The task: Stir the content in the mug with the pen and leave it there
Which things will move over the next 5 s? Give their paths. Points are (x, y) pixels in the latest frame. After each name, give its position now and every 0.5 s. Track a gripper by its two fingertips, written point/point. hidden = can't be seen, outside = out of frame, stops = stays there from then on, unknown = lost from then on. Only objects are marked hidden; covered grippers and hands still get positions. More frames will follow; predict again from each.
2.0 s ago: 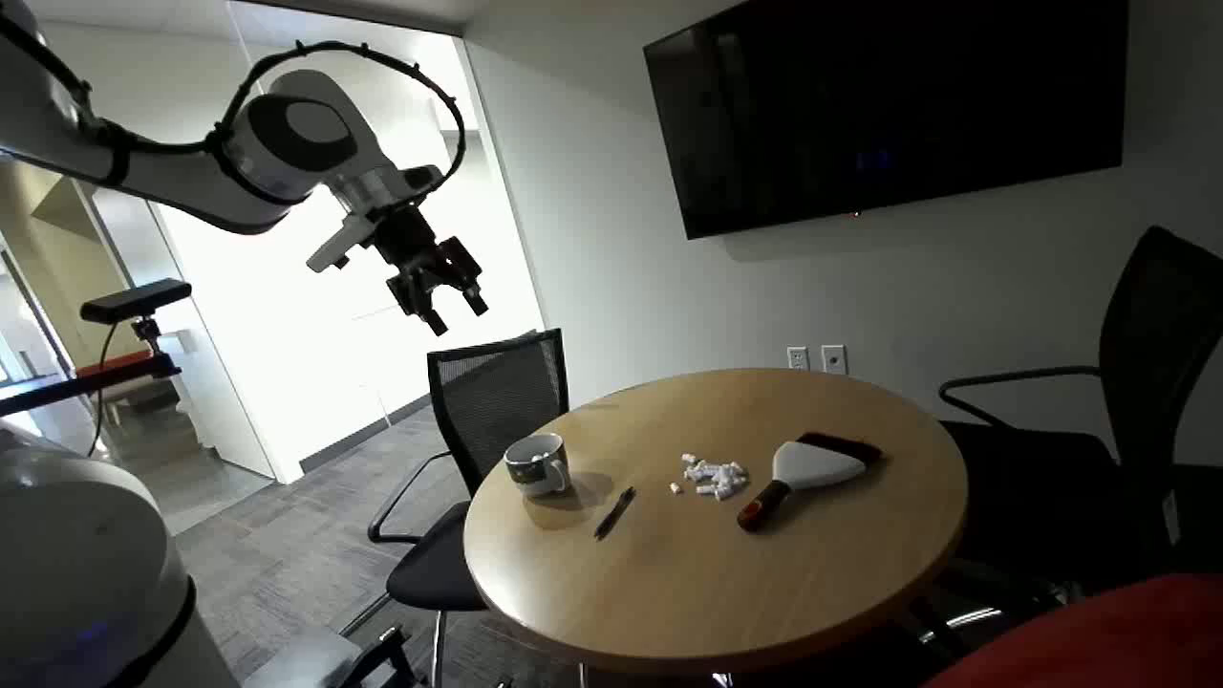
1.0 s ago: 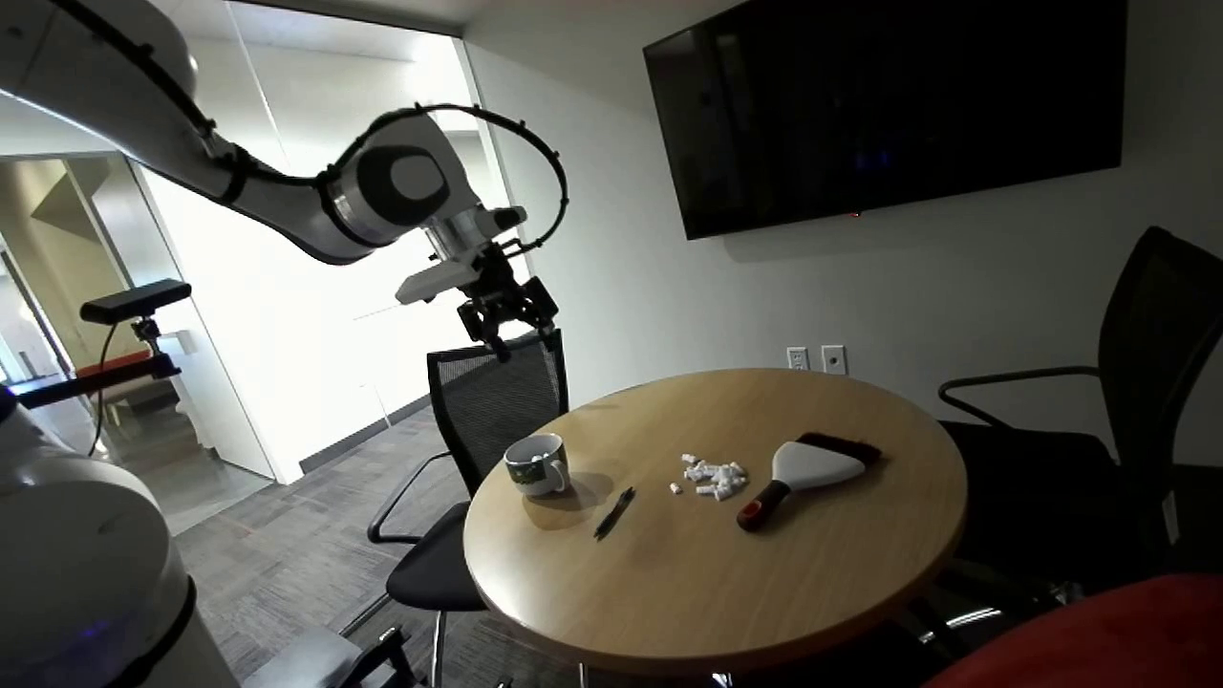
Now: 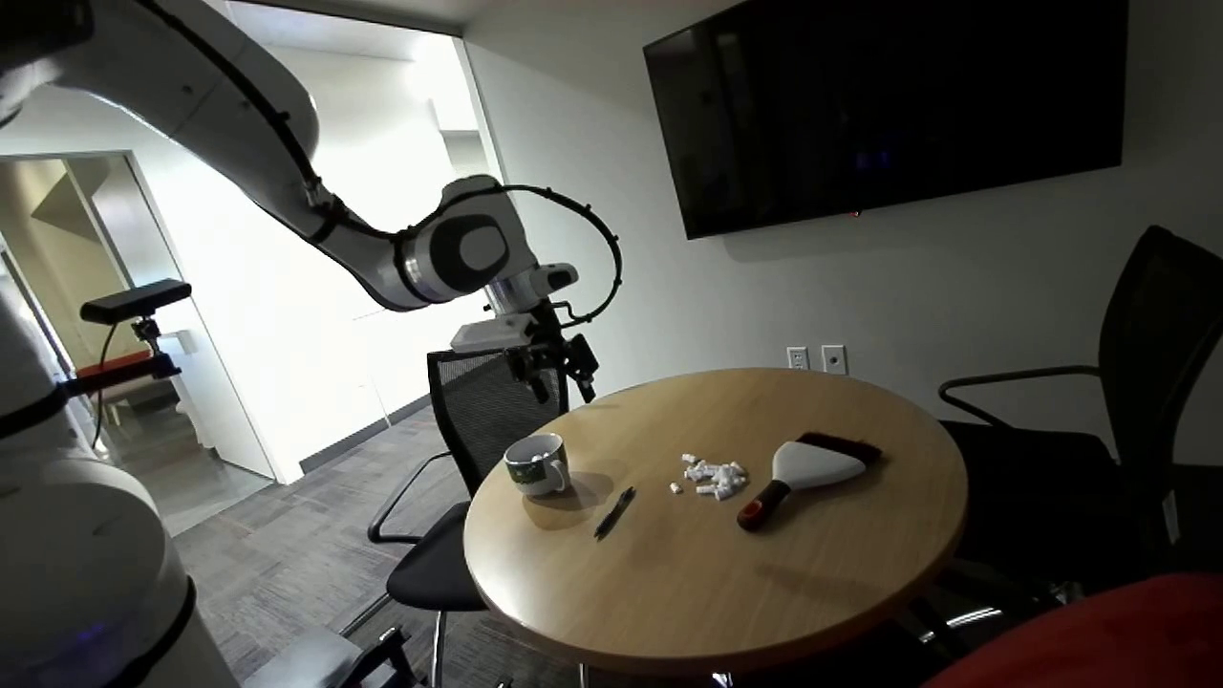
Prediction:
black pen: (613, 512) (613, 512) (613, 512) (613, 512) (613, 512) (617, 511) (615, 501) (599, 439) (590, 415) (582, 400) (577, 392)
gripper: (591, 398)/(548, 400) (624, 445)/(580, 443) (639, 476)/(597, 475) (644, 484)/(603, 484) (644, 492)/(612, 491) (634, 494)/(626, 494) (633, 484)/(625, 484) (613, 418)/(605, 420) (599, 407)/(591, 410) (579, 391)/(571, 394) (566, 372)/(559, 375)

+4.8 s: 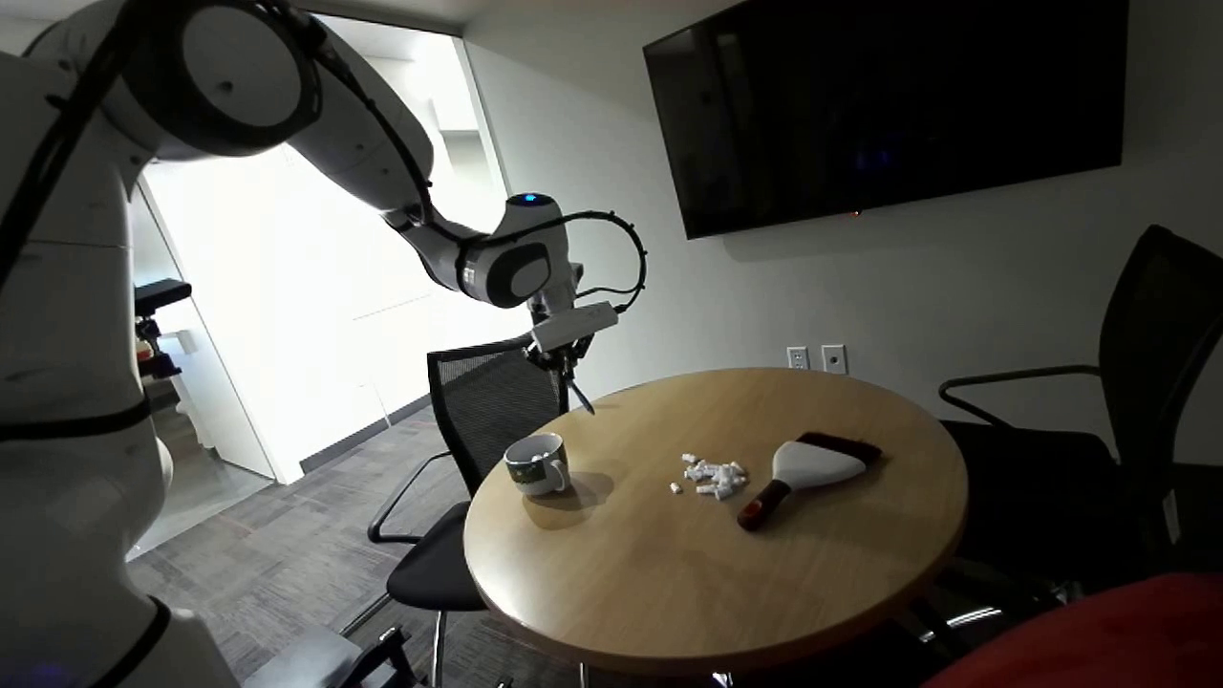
black pen: (577, 392) (577, 392) (569, 397) (564, 394) (547, 400) (523, 412) (528, 426) (527, 440) (527, 451) (535, 449) (542, 446)
gripper: (571, 376)/(564, 379) (566, 373)/(559, 376) (554, 377)/(548, 381) (549, 373)/(543, 376) (536, 382)/(530, 386) (506, 386)/(501, 390) (513, 401)/(508, 404) (512, 415)/(508, 419) (514, 427)/(510, 431) (523, 429)/(519, 433) (529, 422)/(525, 427)

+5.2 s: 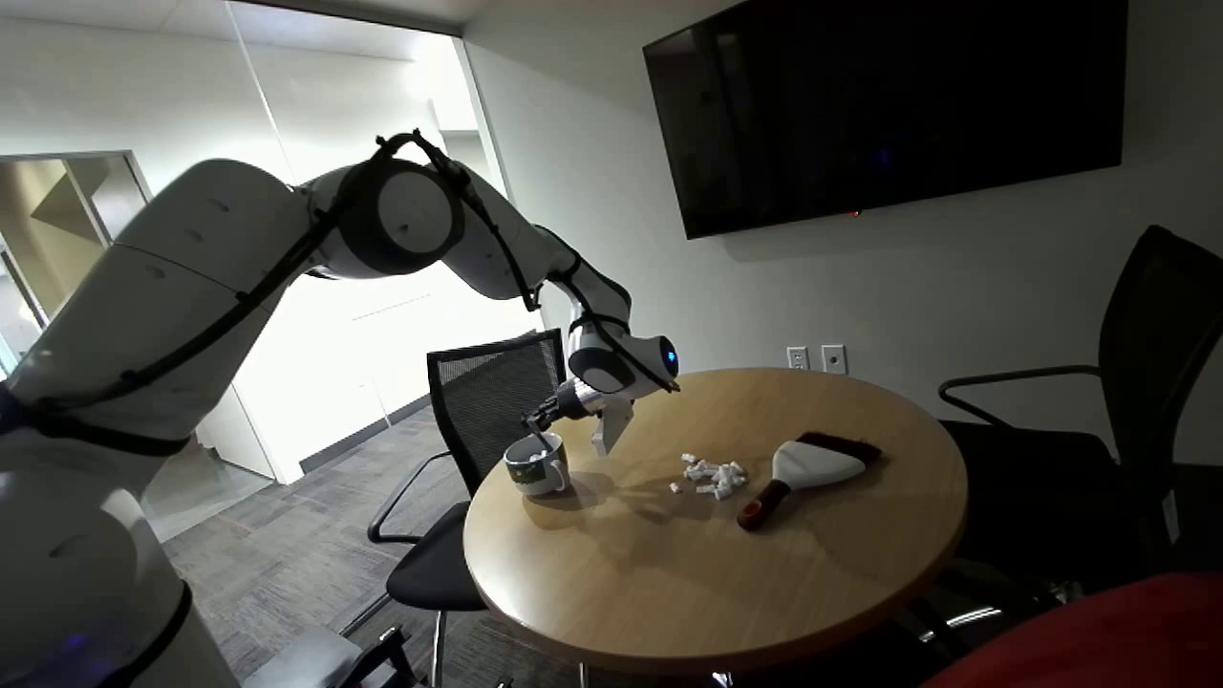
gripper: (530, 421)/(526, 425) (523, 418)/(519, 422) (512, 418)/(508, 422) (504, 421)/(501, 425) (507, 424)/(503, 428) (515, 431)/(511, 434) (525, 432)/(520, 435) (530, 434)/(527, 438) (523, 429)/(520, 433) (519, 421)/(508, 434) (519, 404)/(497, 427)

